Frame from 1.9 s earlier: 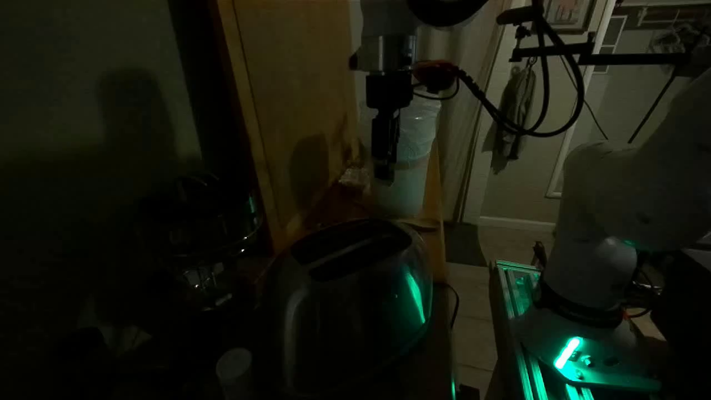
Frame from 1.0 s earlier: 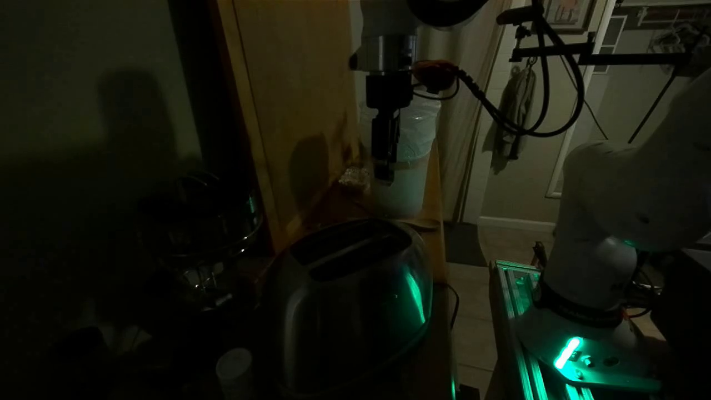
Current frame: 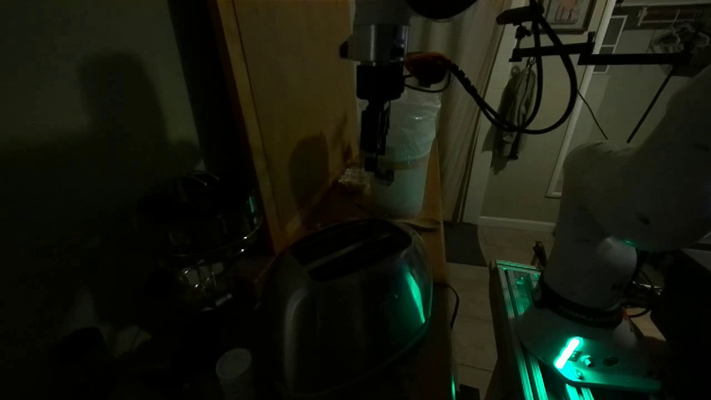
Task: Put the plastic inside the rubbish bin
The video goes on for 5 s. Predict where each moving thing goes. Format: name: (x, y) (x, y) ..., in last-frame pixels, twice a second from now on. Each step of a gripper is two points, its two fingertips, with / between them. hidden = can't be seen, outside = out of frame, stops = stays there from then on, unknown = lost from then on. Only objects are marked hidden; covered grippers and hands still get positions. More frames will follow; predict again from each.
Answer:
gripper: (380, 156)/(372, 171) (330, 147)/(319, 162) (328, 157)/(315, 173) (315, 196)/(300, 214) (310, 227)/(304, 241) (321, 241)/(323, 253) (324, 248)/(325, 260) (323, 258)/(324, 272) (325, 270)/(325, 280) (322, 265)/(322, 280) (323, 275)/(323, 284)

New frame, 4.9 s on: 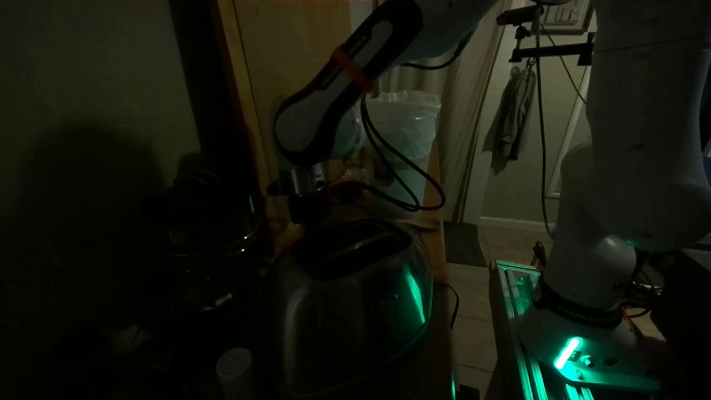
clear plastic wrapper: hidden hidden (311, 226) (311, 192) (315, 177) (330, 129) (353, 69) (374, 46) (373, 58) (383, 64) (384, 63)
gripper: (323, 273)/(323, 284) (319, 276)/(319, 279) (309, 236)/(309, 236) (310, 179)/(310, 180) (312, 174)/(312, 174) (337, 122)/(336, 123) (350, 55)/(350, 56) (376, 41)/(376, 41) (374, 53)/(374, 53) (386, 57)/(385, 58) (387, 56)/(387, 57)

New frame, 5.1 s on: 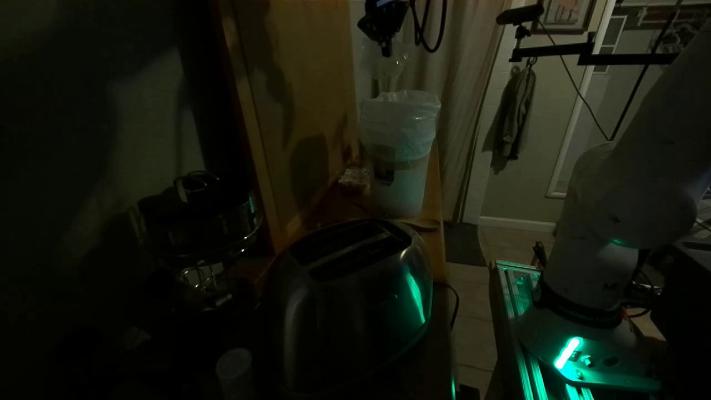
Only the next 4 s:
clear plastic wrapper: (384, 63) (379, 66) (374, 68) (369, 70) (376, 73) (387, 77) hidden hidden hidden
gripper: (387, 56)/(387, 56) (384, 54)/(383, 54) (383, 54)/(383, 54) (368, 66)/(368, 66) (373, 70)/(372, 70) (385, 70)/(382, 73) (394, 62)/(380, 76) (403, 50)/(381, 71) (411, 27)/(388, 41)

